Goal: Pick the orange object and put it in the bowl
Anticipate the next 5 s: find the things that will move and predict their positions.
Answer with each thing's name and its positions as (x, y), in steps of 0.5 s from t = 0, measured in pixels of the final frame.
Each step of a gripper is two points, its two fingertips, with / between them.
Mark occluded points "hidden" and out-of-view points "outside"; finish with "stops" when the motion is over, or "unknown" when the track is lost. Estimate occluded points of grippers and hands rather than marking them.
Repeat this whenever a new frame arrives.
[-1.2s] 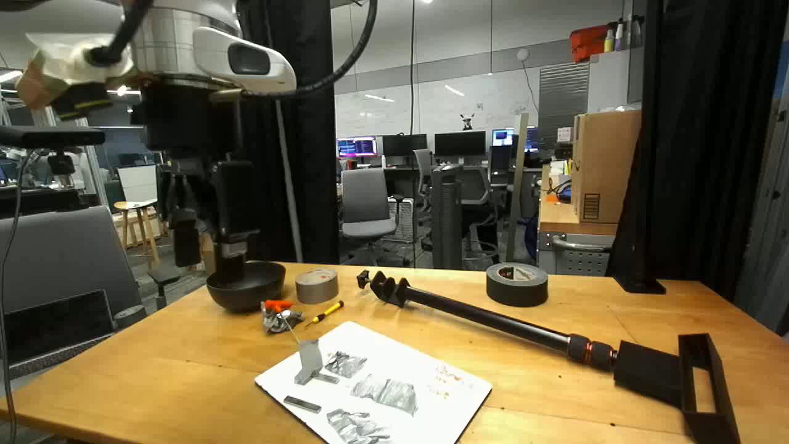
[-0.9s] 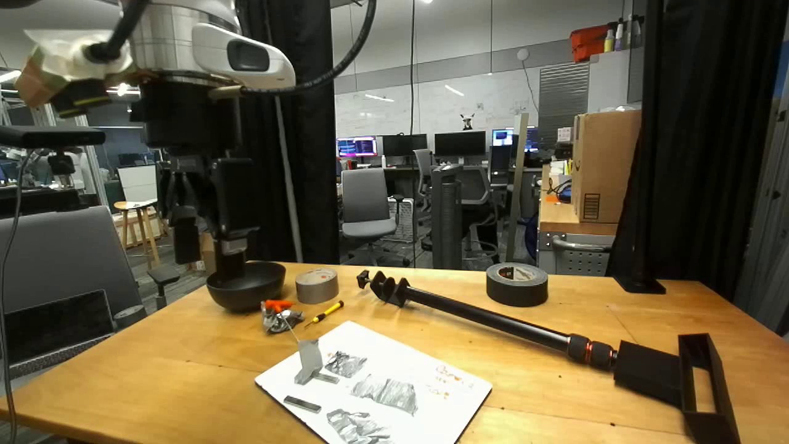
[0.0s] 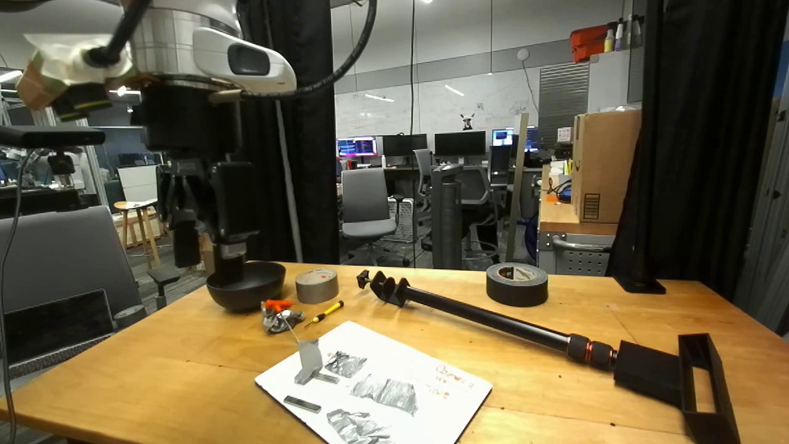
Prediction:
gripper: (234, 281)/(194, 266) (188, 243)/(172, 226) (204, 223)/(204, 204) (239, 254)/(257, 236) (224, 291)/(256, 278) (249, 294)/(283, 283) (256, 299)/(291, 288) (245, 312)/(279, 300) (260, 318)/(294, 306) (272, 327)/(295, 317) (281, 326)/(286, 323)

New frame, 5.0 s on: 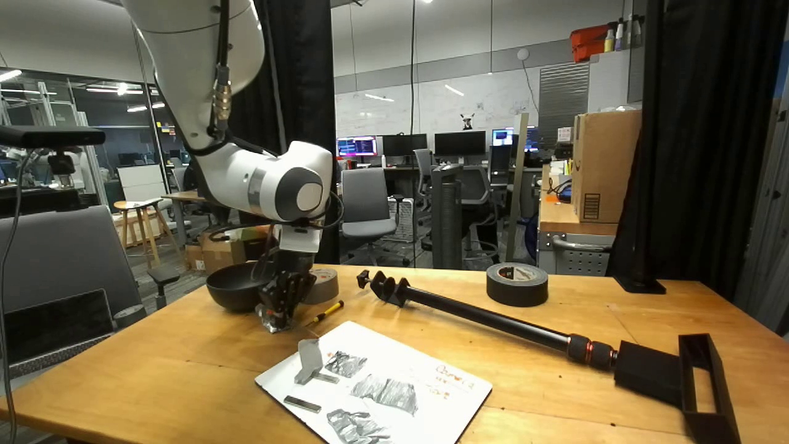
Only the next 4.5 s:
orange-handled screwdriver: (290, 313) (273, 286) (256, 259) (240, 232) (237, 227) (239, 235) (231, 243) hidden hidden hidden
crumpled gray tape: (276, 319) (261, 293) (245, 266) (230, 241) (231, 235) (233, 243) (224, 251) (218, 252) stops
gripper: (281, 326)/(286, 323) (282, 323)/(286, 321) (275, 282)/(279, 280) (242, 243)/(246, 241) (242, 235)/(245, 233) (245, 245)/(248, 244) (233, 252)/(236, 251) (226, 255)/(233, 250) stops

